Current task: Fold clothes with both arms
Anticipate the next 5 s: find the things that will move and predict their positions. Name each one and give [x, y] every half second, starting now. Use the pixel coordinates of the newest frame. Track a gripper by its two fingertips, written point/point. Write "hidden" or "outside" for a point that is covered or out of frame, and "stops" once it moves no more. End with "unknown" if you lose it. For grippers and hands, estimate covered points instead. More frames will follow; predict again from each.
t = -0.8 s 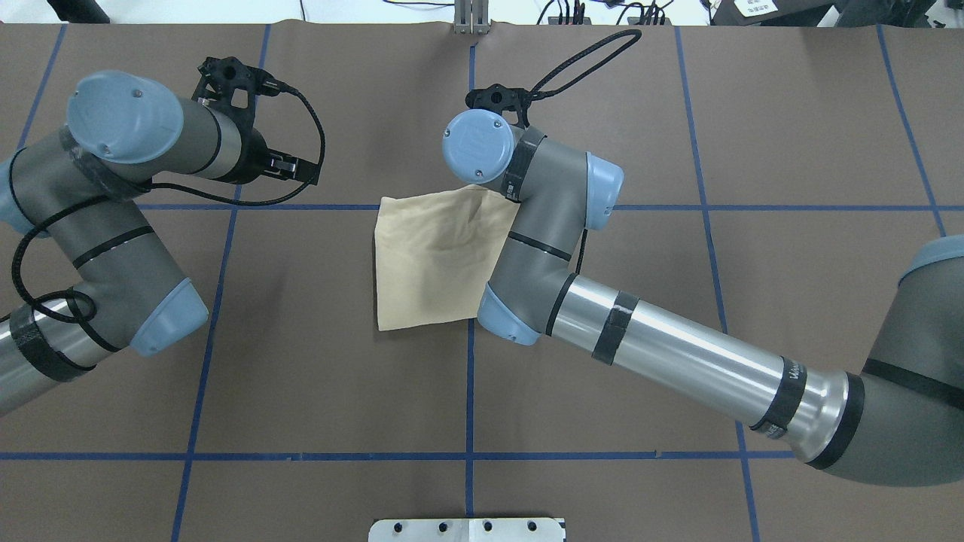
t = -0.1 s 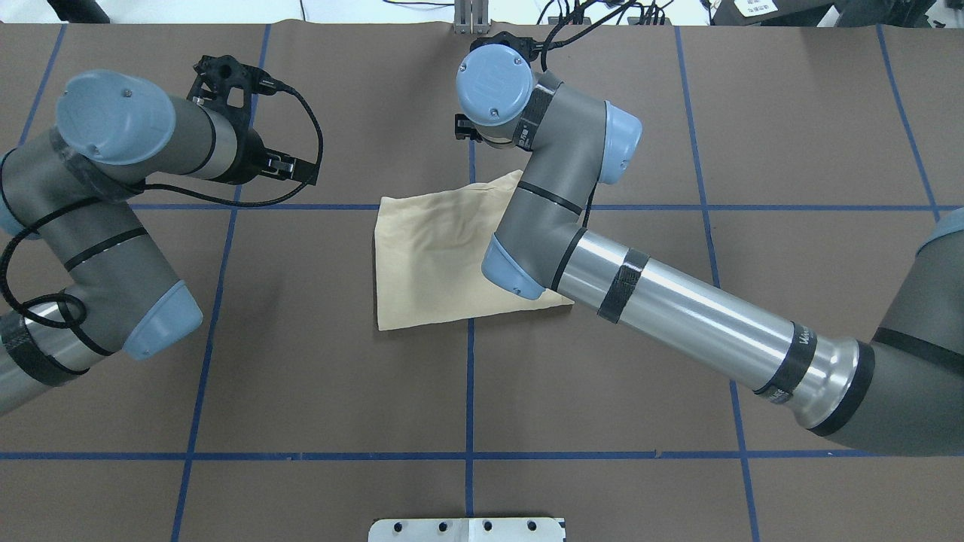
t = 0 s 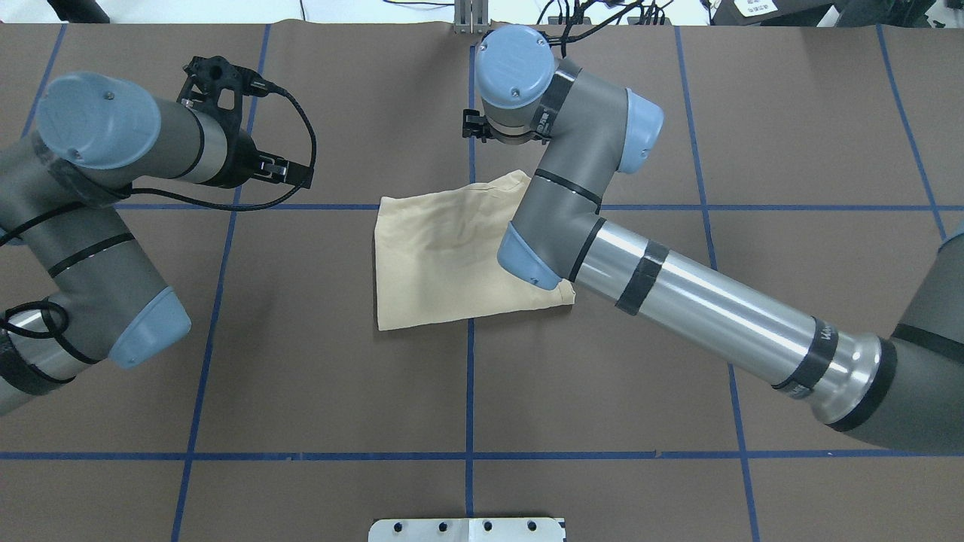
robot's left gripper: [251, 163]/[306, 179] [196, 185]/[254, 202] [19, 167]/[85, 199] outside outside outside outside outside outside outside outside
robot's right gripper: [487, 138]/[541, 139] [592, 153]/[651, 149] [789, 189]/[851, 173] outside outside outside outside outside stops

